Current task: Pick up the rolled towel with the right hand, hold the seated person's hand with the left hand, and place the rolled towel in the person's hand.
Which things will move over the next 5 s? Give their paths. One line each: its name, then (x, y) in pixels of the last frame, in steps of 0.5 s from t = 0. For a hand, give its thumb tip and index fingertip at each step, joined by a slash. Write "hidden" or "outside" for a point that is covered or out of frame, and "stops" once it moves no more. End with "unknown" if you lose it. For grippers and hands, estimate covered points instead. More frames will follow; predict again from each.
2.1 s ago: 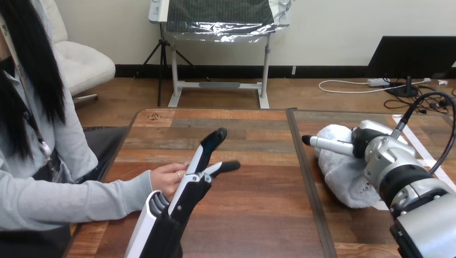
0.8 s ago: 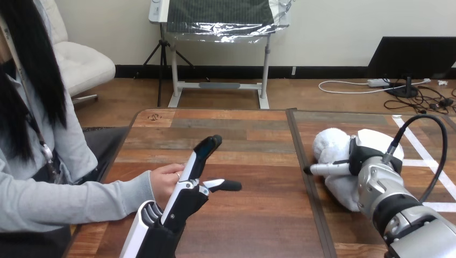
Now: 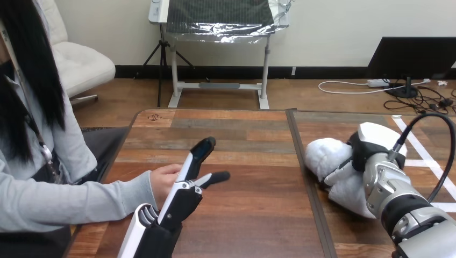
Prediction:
rolled white towel: (344, 176) (341, 177) (335, 174) (328, 172) (320, 167) (311, 161) (306, 155) (301, 150) stops
left robot hand: (224, 257)/(229, 175) (221, 257)/(222, 165) (221, 257)/(224, 165) (221, 257)/(226, 165) (219, 257)/(226, 161) (215, 257)/(225, 153) (208, 257)/(214, 149) (197, 255)/(193, 145) (181, 245)/(170, 138) (166, 235)/(156, 130) (156, 228)/(149, 128)
right robot hand: (320, 186)/(342, 151) (318, 185)/(338, 150) (310, 179)/(334, 146) (302, 173)/(330, 141) (293, 167)/(323, 136) (284, 161)/(314, 130) (278, 155)/(308, 124) (274, 150)/(305, 120) (272, 148)/(302, 118) (273, 148)/(304, 118) (275, 149)/(307, 119)

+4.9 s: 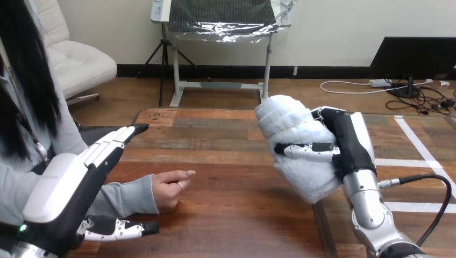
rolled white towel: (301, 148) (299, 149) (296, 143) (293, 137) (292, 135) (291, 134) (290, 134) (289, 133) (289, 133) (286, 137) (282, 140)
left robot hand: (158, 228)/(148, 126) (151, 230)/(150, 137) (147, 232)/(151, 153) (142, 234)/(151, 169) (140, 233)/(150, 178) (139, 227)/(147, 179) (138, 223)/(142, 179) (138, 222)/(138, 178) (137, 222)/(135, 179) (137, 223)/(135, 181) (138, 226)/(135, 186)
right robot hand: (275, 148)/(307, 118) (274, 149)/(306, 119) (271, 145)/(305, 113) (269, 140)/(305, 108) (268, 138)/(304, 105) (267, 138)/(304, 104) (266, 138)/(303, 104) (265, 138)/(302, 103) (264, 138)/(301, 103) (262, 141)/(298, 105) (259, 144)/(294, 109)
person's hand: (195, 172)/(191, 182) (196, 172)/(192, 182) (198, 173)/(193, 183) (199, 175)/(194, 185) (202, 177)/(196, 186) (207, 183)/(199, 192) (210, 187)/(200, 195) (208, 185)/(200, 193) (204, 180)/(199, 190) (204, 188)/(199, 198) (204, 197)/(198, 207)

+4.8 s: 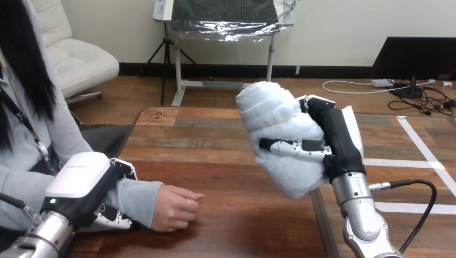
rolled white towel: (283, 139) (281, 143) (279, 151) (276, 160) (273, 169) (268, 176) (264, 181) (261, 183) (257, 187) (251, 193) (250, 200)
left robot hand: (138, 225)/(135, 185) (138, 228)/(135, 187) (142, 230)/(141, 187) (147, 231)/(147, 187) (155, 228)/(154, 182) (165, 215)/(163, 167) (175, 205)/(171, 157) (182, 202)/(176, 153) (188, 199)/(181, 150) stops
right robot hand: (259, 143)/(295, 108) (258, 146)/(293, 110) (255, 155)/(288, 119) (252, 164)/(284, 128) (249, 172)/(278, 136) (245, 180)/(271, 143) (241, 186)/(264, 147) (238, 188)/(258, 148) (235, 191)/(251, 150) (230, 197)/(243, 152) (228, 205)/(240, 157)
person's hand: (204, 195)/(198, 206) (203, 200)/(197, 210) (206, 192)/(210, 218) (208, 185)/(223, 227) (212, 174)/(235, 227) (219, 156)/(247, 209) (226, 144)/(258, 198) (234, 143)/(266, 197) (241, 142)/(273, 196) (244, 140)/(274, 195) (246, 140)/(273, 194)

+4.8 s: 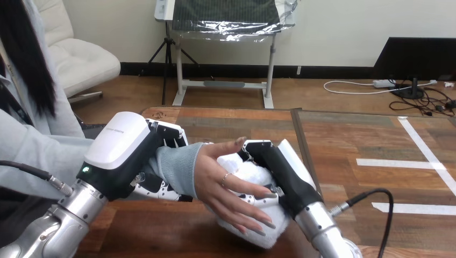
rolled white towel: (248, 197) (252, 203) (256, 209) (261, 215) (261, 213) (262, 211) (264, 209) (267, 206) (270, 202) (271, 201) (270, 198)
left robot hand: (192, 198)/(185, 150) (188, 200)/(183, 152) (185, 202)/(181, 154) (182, 204)/(179, 156) (181, 205)/(178, 156) (180, 205)/(179, 156) (182, 203)/(181, 154) (184, 201)/(183, 151) (186, 198)/(186, 148) (187, 197)/(188, 146) (196, 200)/(194, 142)
right robot hand: (227, 201)/(239, 154) (229, 212)/(242, 161) (231, 223)/(244, 168) (234, 234)/(247, 175) (234, 231)/(246, 171) (233, 228)/(246, 167) (233, 225)/(246, 164) (235, 222)/(248, 160) (237, 217)/(252, 155) (237, 215)/(252, 153) (237, 211)/(246, 146)
person's hand: (246, 139)/(275, 195) (246, 141)/(271, 192) (246, 142)/(267, 189) (246, 144)/(264, 187) (246, 149)/(259, 183) (244, 156)/(256, 175) (240, 159)/(256, 171) (239, 158)/(257, 166) (239, 154)/(258, 160) (240, 152)/(259, 157) (241, 148)/(260, 150)

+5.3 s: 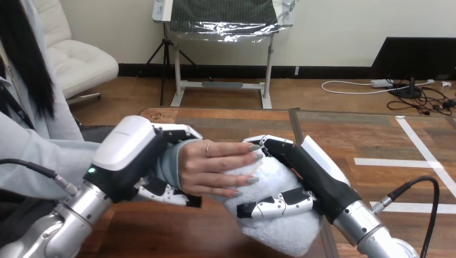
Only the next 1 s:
left robot hand: (201, 202)/(202, 139) (211, 210)/(220, 130) (216, 217)/(223, 123)
person's hand: (242, 147)/(261, 147) (239, 148)/(257, 148) (236, 153)/(253, 154)

